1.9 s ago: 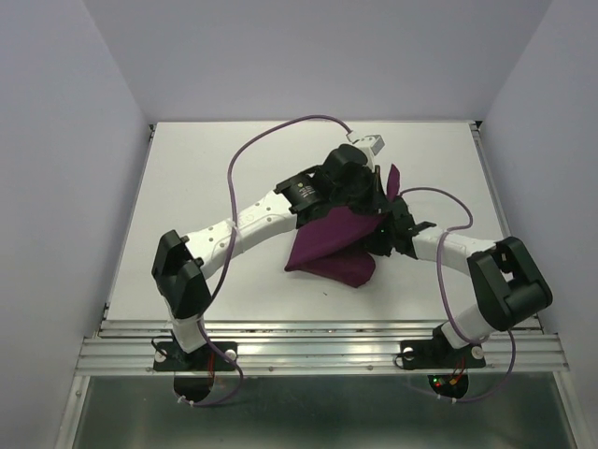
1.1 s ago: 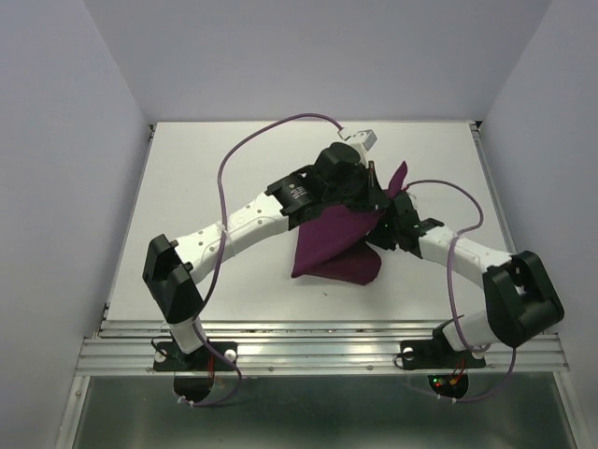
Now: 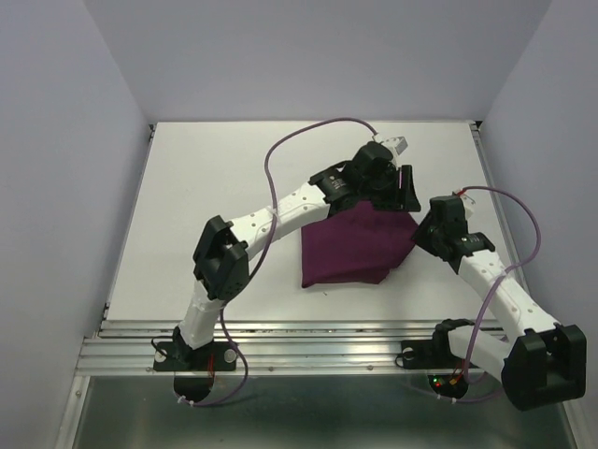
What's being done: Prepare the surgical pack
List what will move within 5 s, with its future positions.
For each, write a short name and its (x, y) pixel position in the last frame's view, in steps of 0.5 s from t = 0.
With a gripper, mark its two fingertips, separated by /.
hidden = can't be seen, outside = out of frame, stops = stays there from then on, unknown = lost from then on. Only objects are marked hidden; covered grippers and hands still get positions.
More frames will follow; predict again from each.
left gripper: (418, 208)/(397, 210) (298, 195)/(291, 198) (288, 237)/(283, 239) (306, 234)/(302, 239) (307, 229)/(302, 233) (306, 224)/(301, 228) (308, 220)/(304, 223) (316, 216)/(311, 219) (318, 214)/(313, 217) (318, 201)/(312, 204) (311, 203)/(306, 206)
right gripper: (411, 237)/(415, 243) (398, 231)/(412, 243) (394, 242)/(414, 258) (406, 232)/(410, 236) (413, 227)/(415, 231) (419, 222)/(422, 227) (403, 215)/(407, 219) (381, 218)/(385, 222) (378, 213)/(382, 219) (388, 193)/(392, 198) (369, 191)/(373, 195)

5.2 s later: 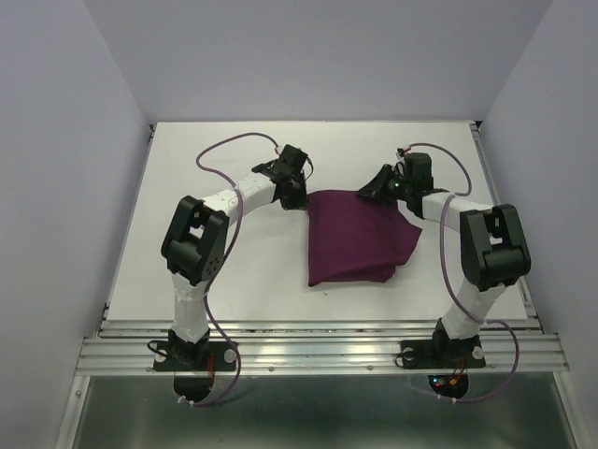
right gripper: (358, 192)/(363, 195) (360, 194)/(365, 198) (364, 203)/(368, 207) (375, 201)/(380, 206) (373, 257)/(377, 263) (357, 261)/(361, 266) (340, 265)/(345, 270) (325, 266)/(330, 270) (319, 222)/(324, 227) (326, 212)/(332, 217) (351, 183)/(357, 188)

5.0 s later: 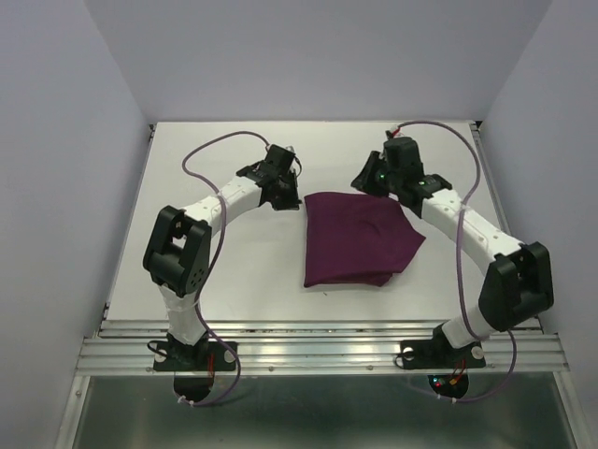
left gripper: (300, 207)/(295, 210) (301, 211)/(296, 213) (302, 216)/(298, 217) (303, 221)/(298, 222) (310, 228)/(305, 229) (315, 231)/(311, 232) stops
right gripper: (351, 183)/(357, 188) (368, 202)/(373, 208) (384, 222)/(389, 227) (393, 230)/(398, 235) (392, 243)/(397, 248) (388, 252)/(393, 257) (389, 251)/(394, 257) (392, 251)/(397, 256) (390, 258)/(395, 264) stops

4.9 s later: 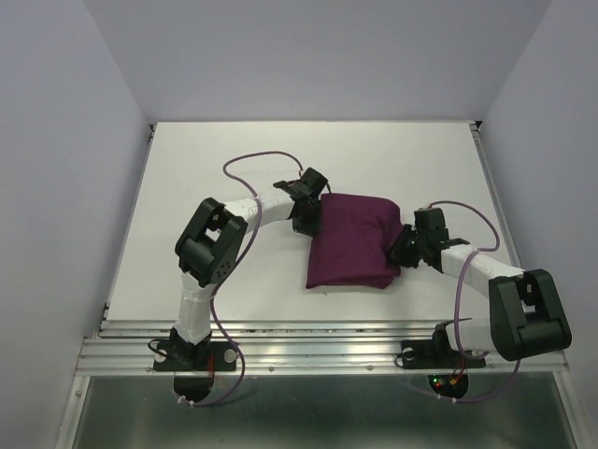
purple surgical drape: (355, 241) (357, 241) (355, 241) (352, 241) (345, 242) (335, 241) (340, 242) (348, 244) (349, 244) (338, 243) (321, 243)
left gripper: (316, 235)/(311, 236) (316, 235)/(311, 236) (315, 236)/(310, 237) (315, 236)/(310, 237) (311, 234)/(306, 235) (304, 230)/(299, 231) (310, 232)/(305, 233) (320, 236)/(315, 237) (339, 242)/(332, 244) (341, 236)/(334, 238) (318, 226)/(312, 228)
right gripper: (387, 255)/(392, 261) (392, 252)/(397, 257) (392, 248)/(397, 253) (384, 244)/(389, 250) (372, 245)/(377, 251) (364, 248)/(369, 254) (374, 249)/(379, 255) (389, 250)/(393, 255) (393, 252)/(398, 258) (363, 252)/(368, 259) (346, 235)/(351, 241)

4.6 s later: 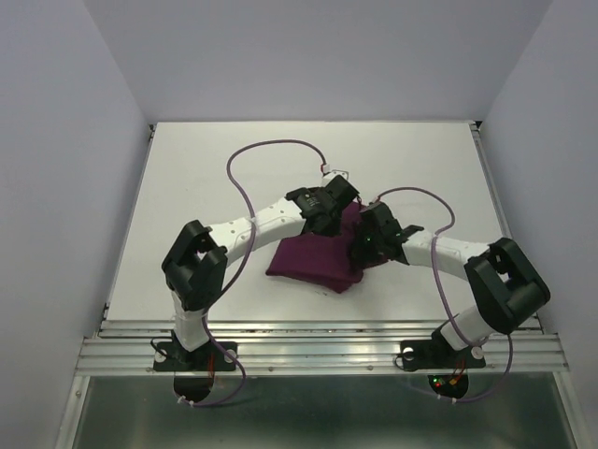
left gripper: (337, 234)/(331, 236) (314, 224)/(307, 226) (308, 225)/(302, 227) (330, 242)/(320, 243) (350, 256)/(338, 255) (346, 252)/(337, 252) (342, 248)/(335, 249) (338, 242)/(333, 243) (346, 237)/(341, 237) (345, 233)/(341, 234) (343, 232)/(338, 233)
right gripper: (348, 254)/(353, 261) (345, 230)/(351, 235) (349, 214)/(354, 219) (370, 216)/(374, 221) (392, 227)/(396, 232) (392, 227)/(396, 232) (385, 227)/(389, 232) (363, 228)/(367, 235) (357, 229)/(362, 235) (358, 230)/(362, 236) (357, 235)/(362, 240)

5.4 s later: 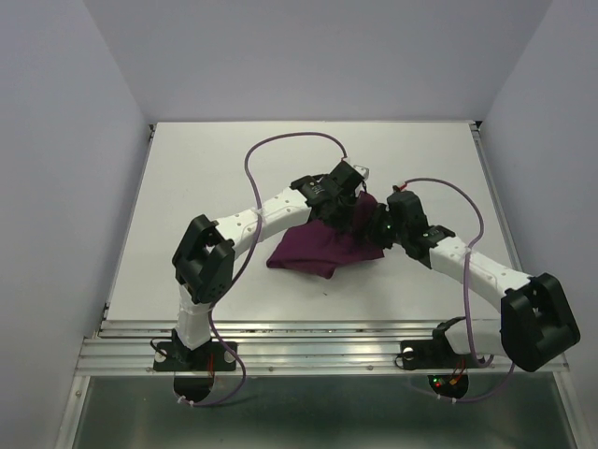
purple surgical drape: (328, 233) (332, 232) (331, 232) (328, 231) (326, 229) (326, 228) (325, 226) (326, 223) (331, 222) (333, 219) (334, 216)
left gripper: (348, 230)/(343, 231) (350, 229)/(346, 230) (350, 228)/(346, 229) (350, 226)/(345, 227) (349, 223)/(345, 224) (347, 223)/(343, 224) (346, 222)/(341, 223) (346, 216)/(341, 218) (353, 215)/(348, 217) (355, 211)/(350, 213) (354, 207)/(349, 209)
right gripper: (363, 234)/(368, 239) (370, 234)/(375, 239) (365, 241)/(370, 246) (358, 241)/(363, 247) (353, 239)/(357, 244) (356, 234)/(360, 240) (359, 230)/(361, 236) (357, 232)/(360, 238) (363, 236)/(367, 245) (371, 246)/(375, 254) (378, 257)/(382, 262)

